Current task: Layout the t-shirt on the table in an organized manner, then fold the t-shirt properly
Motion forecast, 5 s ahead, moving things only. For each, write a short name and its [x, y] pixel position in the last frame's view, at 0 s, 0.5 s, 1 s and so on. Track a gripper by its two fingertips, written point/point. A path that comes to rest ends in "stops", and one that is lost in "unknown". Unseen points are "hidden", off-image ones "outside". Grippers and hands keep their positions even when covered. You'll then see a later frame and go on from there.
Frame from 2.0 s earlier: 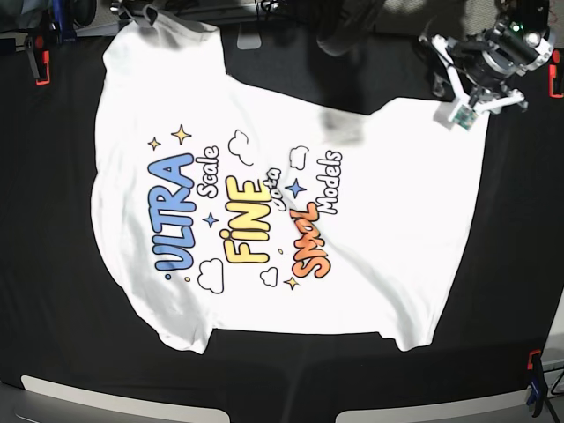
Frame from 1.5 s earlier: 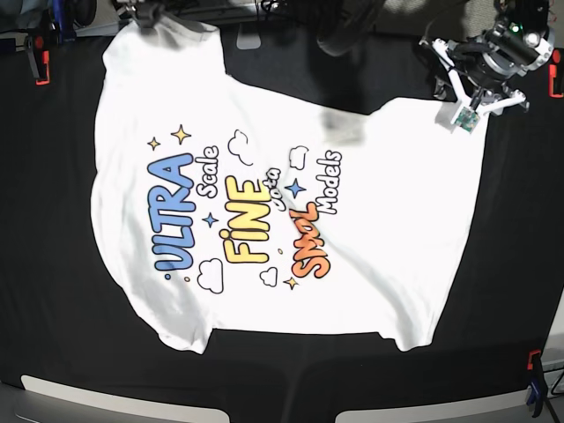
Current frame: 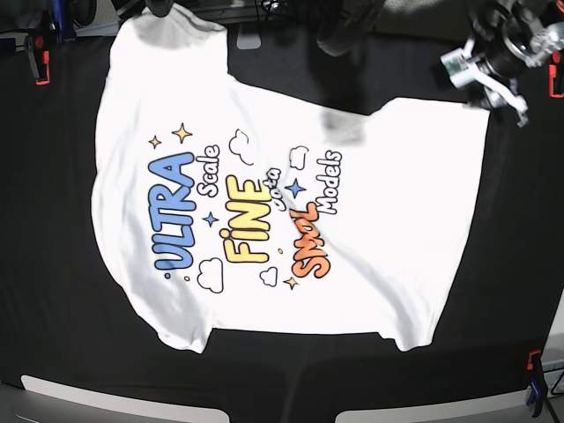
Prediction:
white printed t-shirt: [277, 197] [276, 197] [276, 194] [275, 187] [275, 181] [275, 180] stops
robot's left gripper: [479, 110]/[470, 92] [479, 126]/[472, 109] [475, 130]/[474, 126] [474, 118]/[474, 117] [482, 116]/[482, 116] [478, 118]/[477, 118] [487, 124]/[487, 124] [501, 145]/[501, 145] [507, 131]/[507, 131] [507, 116]/[507, 116] [495, 130]/[481, 113]
robot's right gripper: [165, 10]/[165, 11] [163, 10]/[163, 11] [163, 10]/[163, 11] outside outside outside outside [159, 34]/[158, 34] outside/[157, 0] stops

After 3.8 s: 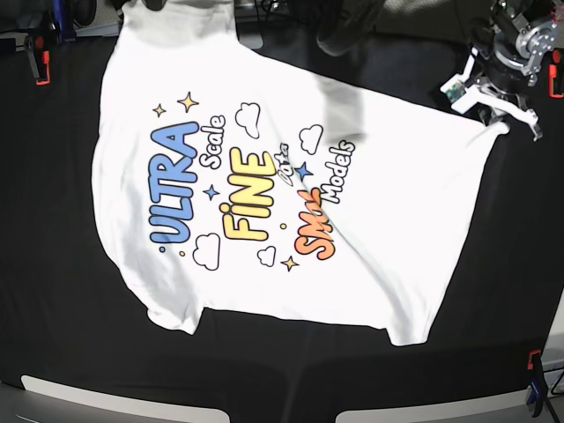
white printed t-shirt: [276, 178] [276, 177] [276, 177] [276, 176] [276, 177] [277, 177] [282, 173] [290, 165] [295, 163] [288, 179] [289, 201]
robot's left gripper: [498, 129]/[498, 129] [507, 111]/[507, 111] [497, 122]/[494, 119] [509, 129]/[498, 114] [493, 154]/[480, 138] [492, 142]/[483, 131] [494, 120]/[494, 120] [511, 102]/[511, 102] [522, 95]/[522, 95] [518, 149]/[518, 148] [514, 173]/[514, 173]
robot's right gripper: [160, 4]/[159, 4] [157, 0]/[157, 1] [157, 1]/[157, 1] [157, 1]/[156, 1] [157, 1]/[156, 1] [157, 1]/[156, 1] outside outside [149, 0]/[149, 1] [150, 88]/[149, 89] [134, 162]/[133, 163]

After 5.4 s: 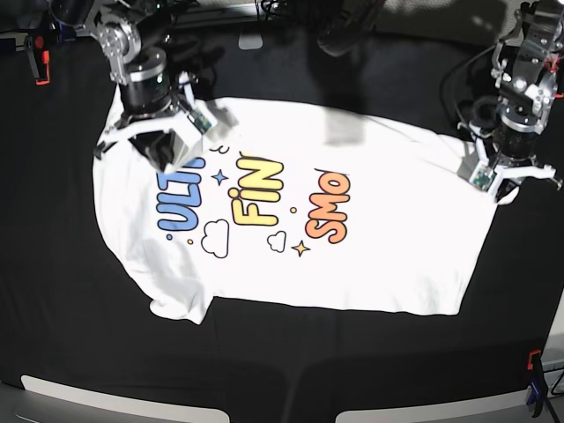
robot's left gripper: [503, 204]/[503, 204] [500, 200]/[500, 200] [494, 203]/[493, 203] [494, 203]/[494, 203] [492, 205]/[492, 205] [481, 221]/[481, 221] [484, 225]/[472, 218] [490, 221]/[476, 212] [489, 238]/[476, 228] [452, 194]/[438, 182] [460, 190]/[446, 178]
robot's right gripper: [163, 173]/[162, 174] [151, 184]/[150, 184] [129, 183]/[128, 183] [106, 180]/[105, 181] [96, 186]/[95, 186] [117, 194]/[116, 195] [128, 198]/[102, 212] [133, 209]/[107, 224] [146, 180]/[121, 196] [164, 86]/[147, 107] [136, 97]/[121, 117]

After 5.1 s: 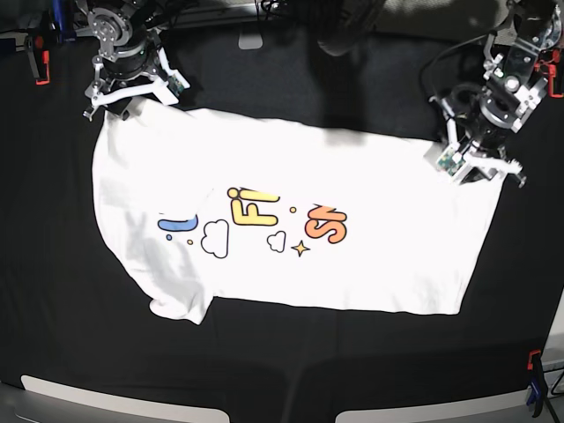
white printed t-shirt: [287, 211] [287, 211] [287, 211] [287, 211] [287, 211] [287, 211] [287, 211] [287, 211] [289, 209] [295, 198] [292, 175]
robot's left gripper: [469, 184]/[456, 172] [494, 172]/[487, 158] [497, 167]/[492, 153] [488, 160]/[481, 147] [488, 167]/[483, 157] [486, 166]/[479, 149] [485, 175]/[478, 158] [478, 161]/[477, 158] [485, 158]/[484, 158] [501, 145]/[500, 144] [500, 106]/[500, 105]
robot's right gripper: [137, 97]/[121, 117] [137, 96]/[122, 116] [138, 96]/[122, 115] [138, 96]/[122, 116] [138, 96]/[122, 116] [138, 96]/[122, 116] [138, 96]/[122, 116] [138, 96]/[122, 116] [130, 105]/[129, 106] [118, 98]/[117, 99] [94, 88]/[93, 90]

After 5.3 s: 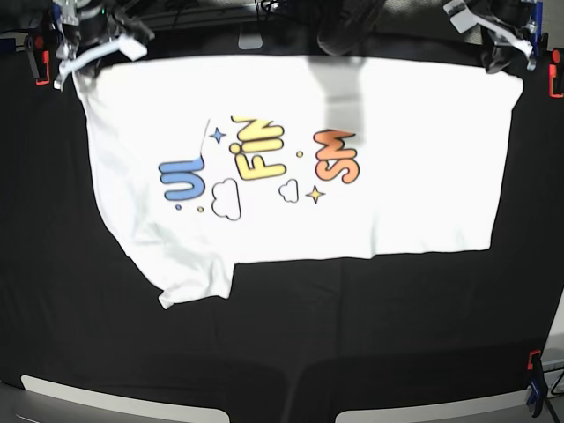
white printed t-shirt: [290, 161] [282, 150] stops
robot's left gripper: [495, 78]/[495, 78] [490, 69]/[490, 69] [500, 74]/[493, 60] [504, 58]/[497, 46] [524, 159]/[510, 147] [509, 259]/[489, 253] [506, 280]/[491, 280] [509, 246]/[499, 249] [475, 234]/[463, 235] [511, 246]/[499, 248] [476, 231]/[464, 233]
robot's right gripper: [93, 74]/[92, 75] [79, 69]/[79, 70] [80, 56]/[71, 73] [111, 42]/[102, 59] [113, 115]/[98, 130] [141, 191]/[120, 203] [152, 207]/[130, 217] [177, 221]/[161, 231] [187, 216]/[171, 228] stops

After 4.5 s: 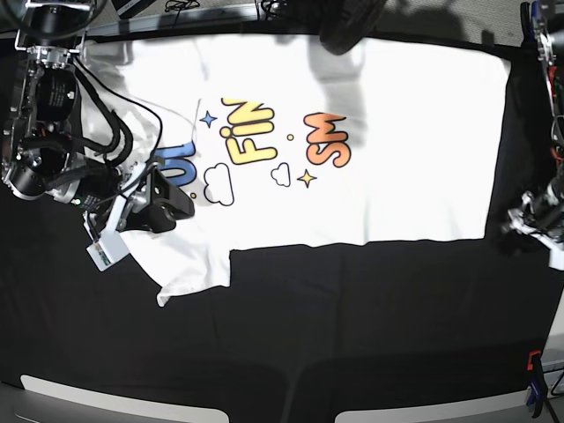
robot's left gripper: [511, 246]/[499, 248] [476, 231]/[464, 233] [463, 230]/[463, 230] [466, 235]/[465, 235] [465, 235]/[465, 235] [466, 235]/[465, 235] [466, 235]/[465, 235] [467, 238]/[467, 238] [467, 238]/[467, 238] [472, 248]/[472, 248] [467, 251]/[466, 251]
robot's right gripper: [187, 216]/[171, 228] [187, 216]/[171, 228] [187, 216]/[172, 228] [184, 237]/[165, 248] [166, 281]/[147, 285] [166, 273]/[149, 274] [168, 271]/[151, 271] [169, 270]/[152, 270] [171, 271]/[154, 270] [166, 269]/[166, 269] [149, 293]/[149, 293]

